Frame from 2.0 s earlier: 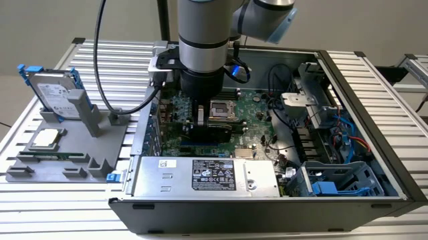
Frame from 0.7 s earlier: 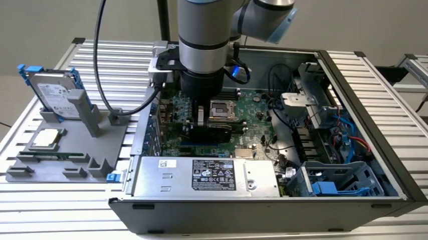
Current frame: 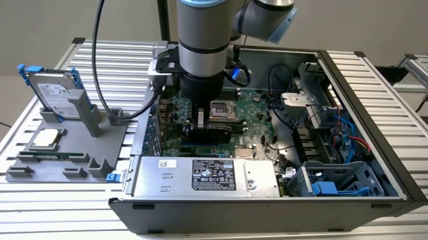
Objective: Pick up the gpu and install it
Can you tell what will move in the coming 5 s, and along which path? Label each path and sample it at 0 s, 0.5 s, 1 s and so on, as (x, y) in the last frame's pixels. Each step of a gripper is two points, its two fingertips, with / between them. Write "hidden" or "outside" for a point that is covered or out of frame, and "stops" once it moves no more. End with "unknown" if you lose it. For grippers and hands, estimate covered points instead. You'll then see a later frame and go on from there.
gripper: (200, 133)/(200, 133) (200, 134)/(200, 134) (200, 135)/(200, 135) (200, 135)/(200, 135) (200, 136)/(200, 136) (200, 136)/(200, 136) (200, 118)/(200, 149) (200, 113)/(200, 144) (201, 106)/(200, 138) (200, 125)/(200, 125) (201, 125)/(201, 125)

